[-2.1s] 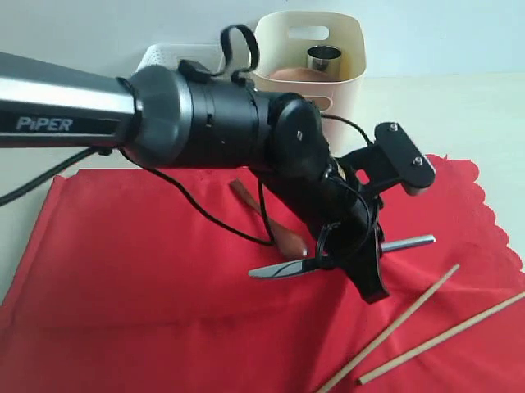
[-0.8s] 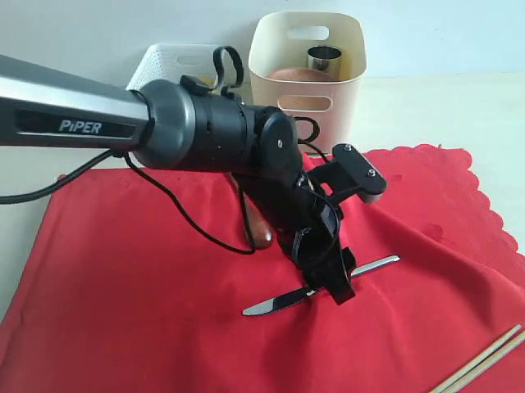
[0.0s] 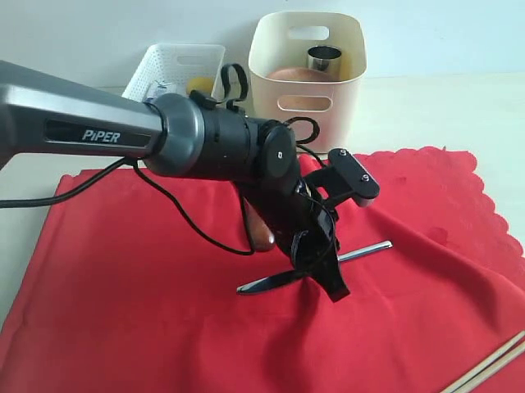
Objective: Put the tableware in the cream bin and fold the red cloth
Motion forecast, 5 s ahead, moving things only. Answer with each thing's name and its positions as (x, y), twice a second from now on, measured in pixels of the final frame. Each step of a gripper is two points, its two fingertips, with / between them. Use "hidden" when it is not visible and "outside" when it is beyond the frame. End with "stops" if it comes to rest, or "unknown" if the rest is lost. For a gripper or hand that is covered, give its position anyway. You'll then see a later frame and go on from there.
silver table knife: (314, 268) (326, 242) hidden (269, 39) (276, 92) hidden (276, 92) stops
robot's left gripper: (329, 268)/(333, 276) (339, 238)/(344, 247) outside outside (233, 1)/outside (218, 14)/(290, 19) (208, 131)/(270, 148) (211, 172)/(268, 191) (233, 190)/(249, 195) (235, 186)/(236, 186) (237, 177)/(278, 185)

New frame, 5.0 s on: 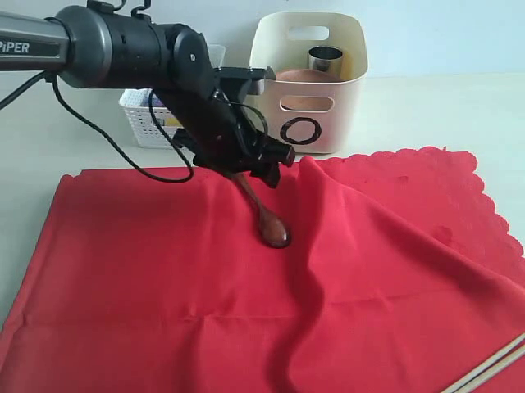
brown wooden spoon: (260, 209) (258, 212) (244, 198) (246, 81) (250, 25) (290, 47) (325, 69) stops
robot's left gripper: (237, 177)/(278, 185) (243, 203)/(273, 208) (253, 200)/(259, 201) (251, 55)/(258, 54) outside (255, 3)/outside (243, 17)/(312, 8) (321, 117)/(323, 118) outside (450, 360)/outside (464, 370)/outside

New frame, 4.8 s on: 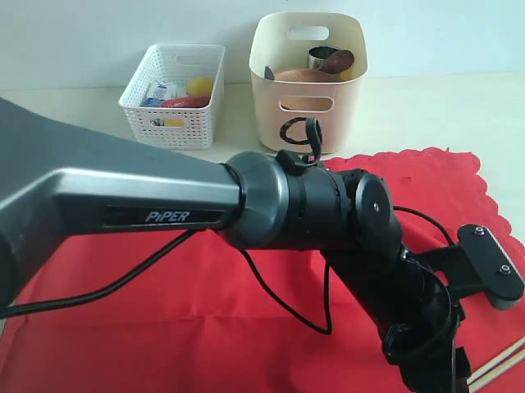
wooden chopstick: (461, 385) (461, 385) (447, 384) (433, 384) (414, 366) (372, 281) (338, 212) hidden hidden (275, 306) (275, 306)
wooden chopstick: (486, 379) (486, 379) (482, 379) (479, 380) (467, 361) (422, 269) (369, 158) (300, 6) (281, 13) (293, 58) (295, 67)
robot's left gripper: (452, 359)/outside (489, 375)/outside (467, 373)/outside (473, 388)/outside (480, 381)/(483, 389) (443, 320)/(446, 328) (343, 181)/(347, 185) outside outside outside (253, 150)/(278, 162)

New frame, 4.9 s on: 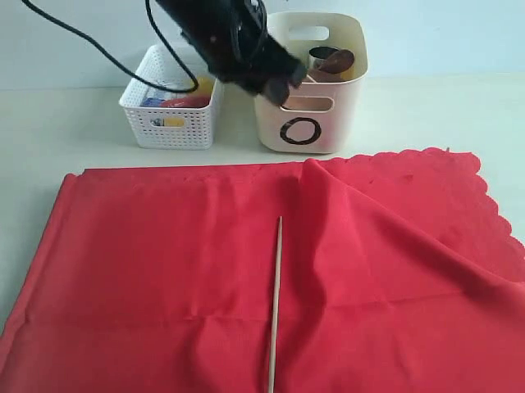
wooden chopstick: (275, 306) (275, 306) (233, 291) (224, 277) (268, 136) (299, 15) (290, 38) (291, 53) (297, 58) stops
robot's left gripper: (260, 97)/(286, 108) (271, 232)/(294, 248) (267, 246)/(283, 258) (273, 254)/(277, 257) (313, 40)/(318, 41) outside outside outside outside (102, 101)/(103, 101) (72, 176)/(72, 176)

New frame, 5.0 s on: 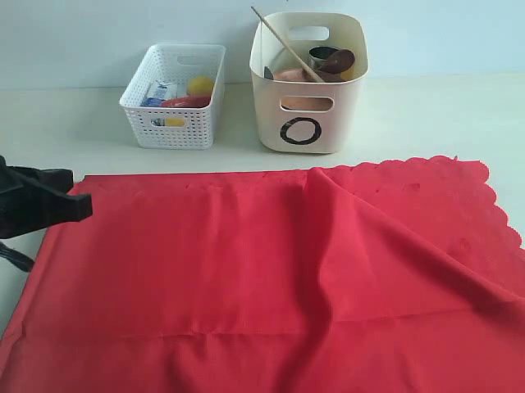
red scalloped cloth: (271, 289) (271, 289) (273, 288) (276, 287) (278, 286) (253, 273) (275, 276) (310, 278) (338, 276) (364, 281) (369, 285)
robot's left gripper: (70, 178)/(71, 178) (65, 175)/(66, 175) (62, 224)/(84, 226) (42, 276)/(98, 274) (78, 264)/(82, 264) (52, 196)/(56, 195) (191, 171)/(194, 173) (260, 218)/(264, 220) (276, 189)/(280, 191) (390, 145)/(418, 145) (300, 108)/(307, 110)
robot's right gripper: outside outside outside outside outside outside (370, 304)/(370, 304) (340, 312)/(340, 311) (406, 179)/(406, 179) outside (501, 57)/(502, 57)

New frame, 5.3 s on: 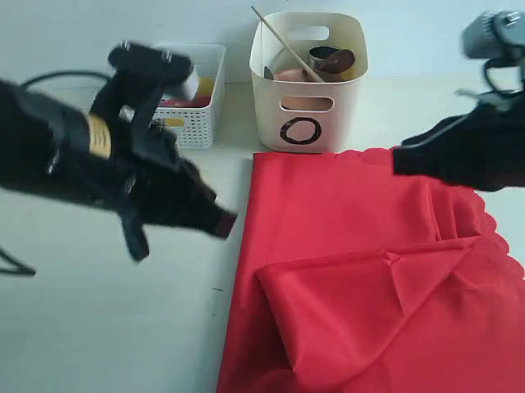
red scalloped cloth: (369, 285) (370, 285) (372, 285) (376, 285) (377, 285) (415, 269) (466, 255) (487, 252) (504, 251) (499, 231) (484, 198)
robot's left gripper: (206, 207)/(208, 209) (254, 325)/(255, 327) outside outside (209, 319)/(210, 322) (153, 325)/(154, 328) (150, 332)/(151, 335) (146, 343)/(148, 346) stops
robot's right gripper: (394, 159)/(394, 159) (345, 197)/(346, 197) (417, 53)/(417, 53) (396, 117)/(397, 117) (366, 261)/(366, 261) (412, 255)/(412, 255) (494, 225)/(494, 225) (429, 237)/(429, 237) (484, 222)/(484, 222) (493, 228)/(494, 228) (425, 160)/(425, 160)

